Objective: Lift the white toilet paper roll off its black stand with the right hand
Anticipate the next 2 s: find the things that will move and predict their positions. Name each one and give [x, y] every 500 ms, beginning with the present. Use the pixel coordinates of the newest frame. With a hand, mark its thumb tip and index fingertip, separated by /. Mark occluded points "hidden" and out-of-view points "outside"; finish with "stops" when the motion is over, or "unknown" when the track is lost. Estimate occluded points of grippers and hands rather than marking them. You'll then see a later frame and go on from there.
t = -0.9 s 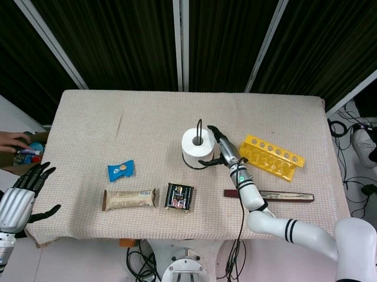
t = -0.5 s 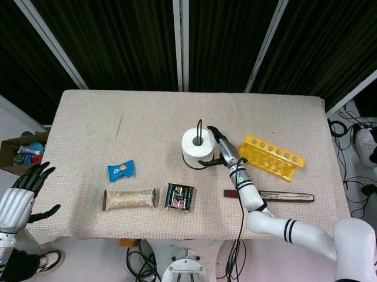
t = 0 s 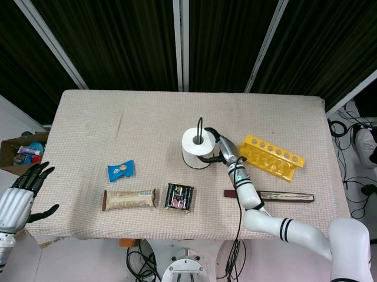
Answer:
white toilet paper roll: [198, 147] [193, 140] [192, 117] [219, 141] [229, 159]
black wire stand: [198, 147] [192, 148] [188, 151] stops
right robot hand: [198, 157]/[205, 129] [193, 151]/[201, 121] [195, 139]/[207, 96] [223, 164]/[229, 121] [232, 176]/[236, 140]

